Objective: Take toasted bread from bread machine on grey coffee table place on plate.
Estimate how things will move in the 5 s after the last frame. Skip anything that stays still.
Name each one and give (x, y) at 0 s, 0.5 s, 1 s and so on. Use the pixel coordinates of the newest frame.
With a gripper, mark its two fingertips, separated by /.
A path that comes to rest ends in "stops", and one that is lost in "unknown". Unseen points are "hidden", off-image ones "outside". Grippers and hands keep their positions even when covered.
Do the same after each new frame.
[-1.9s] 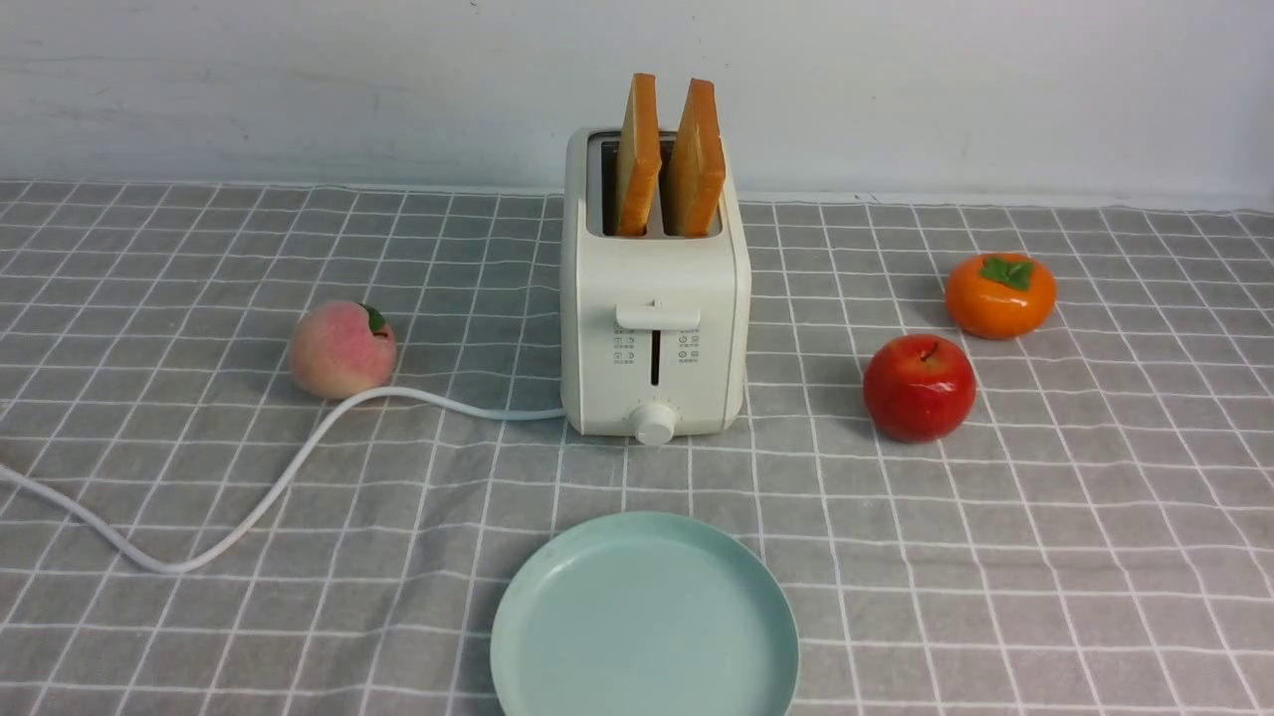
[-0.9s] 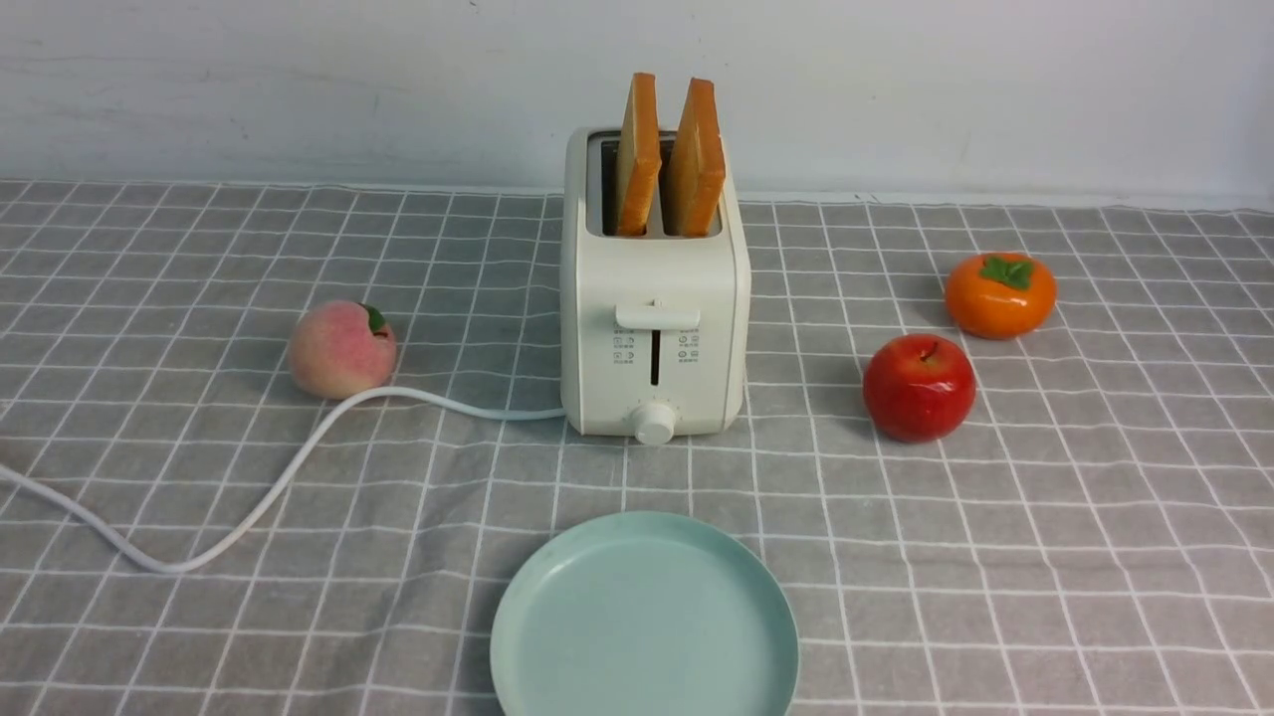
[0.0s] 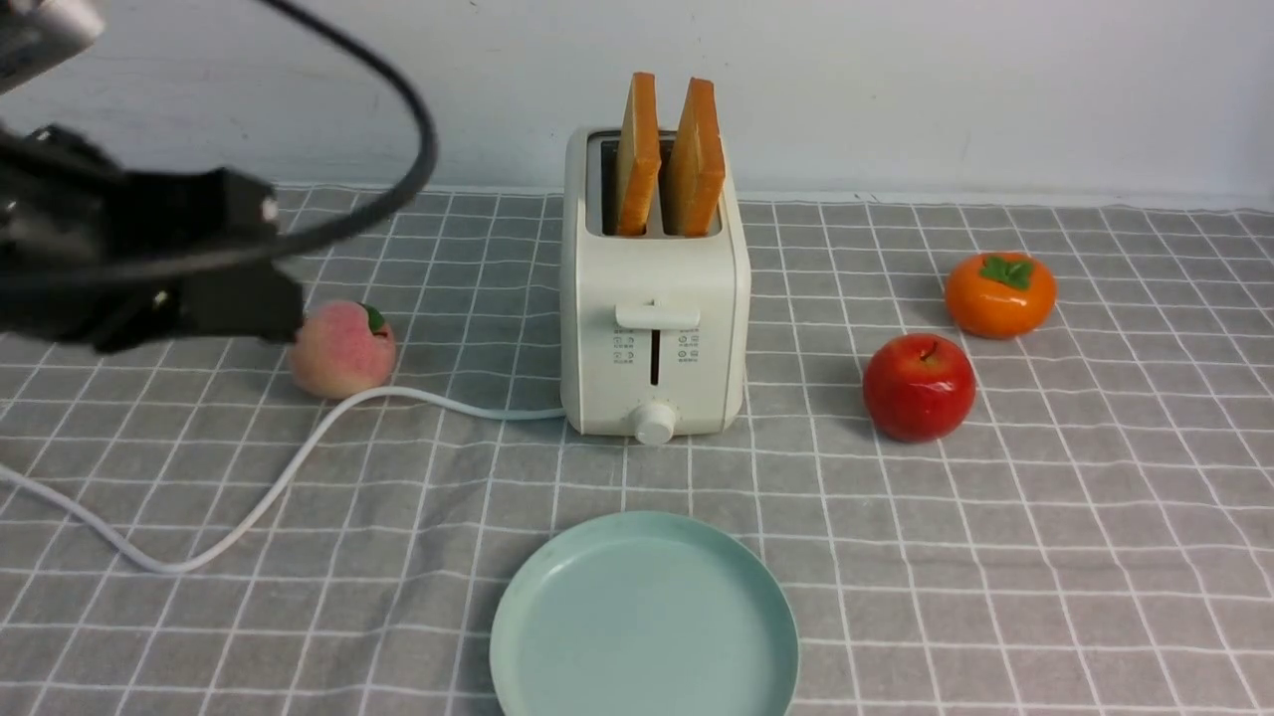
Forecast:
toasted bread slice: (637, 169) (637, 169) (637, 169) (633, 127) (573, 145) (572, 453) (647, 585) (617, 611) (611, 622) stops
toasted bread slice: (695, 171) (695, 171) (695, 171) (695, 171) (695, 171) (695, 171) (695, 171) (695, 171) (695, 171) (695, 171) (706, 118)
robot's left gripper: (291, 310)/(291, 310) (564, 135)/(566, 134) (606, 146)/(681, 139) (635, 149)/(646, 149) outside (529, 391)/(546, 389) (612, 534)/(627, 529) (521, 570)/(572, 574) (299, 491)/(301, 492) outside outside
robot's right gripper: outside (1215, 614)/(1217, 614) (1218, 583)/(1220, 583) (1221, 578)/(1224, 578) (1220, 580)/(1224, 580) (1216, 611)/(1219, 611) (1213, 623)/(1218, 623) (1251, 536)/(1264, 533) (1162, 329)/(1191, 335) (819, 163)/(877, 174) (691, 147)/(757, 161)

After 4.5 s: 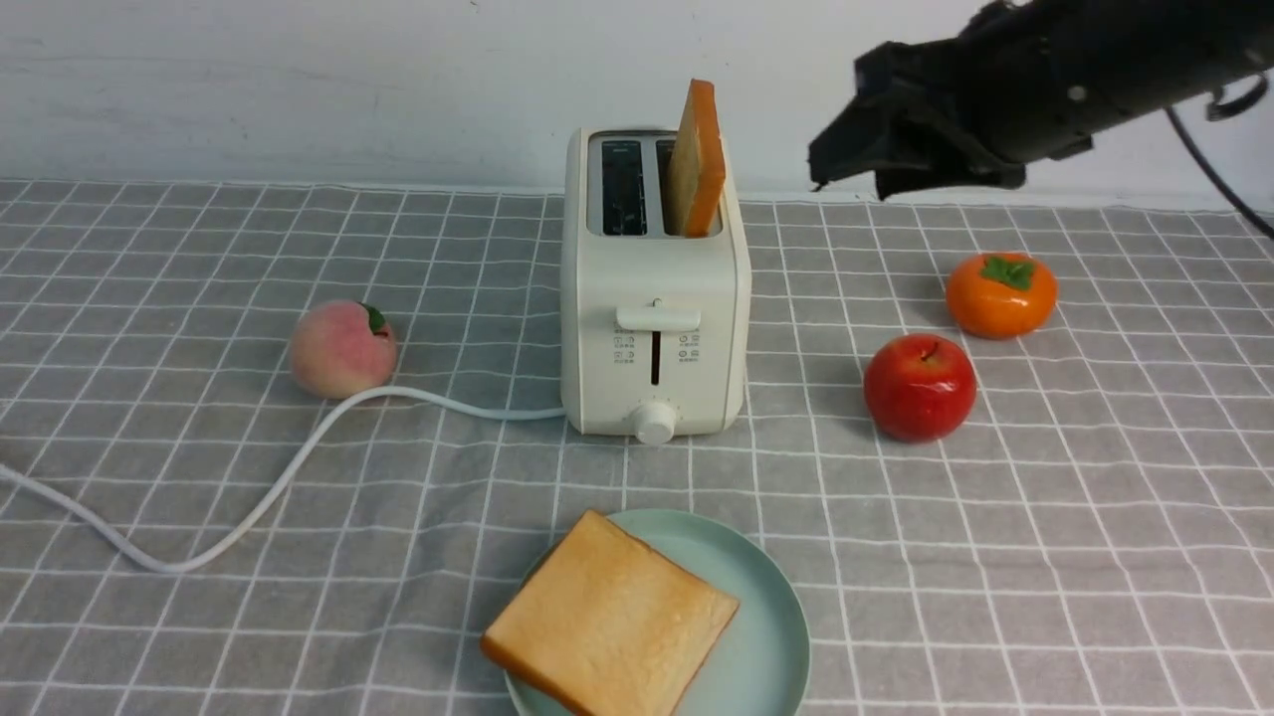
toasted bread slice: (695, 171) (706, 115) (718, 58) (668, 208) (612, 486) (612, 596) (634, 599) (651, 601) stops
robot's right gripper: (807, 160)/(867, 171) (685, 151)/(751, 165) (705, 99)/(717, 100) (745, 66)/(757, 67) (667, 500)/(675, 503) (650, 514)/(666, 517) (767, 427)/(820, 430) outside outside outside outside

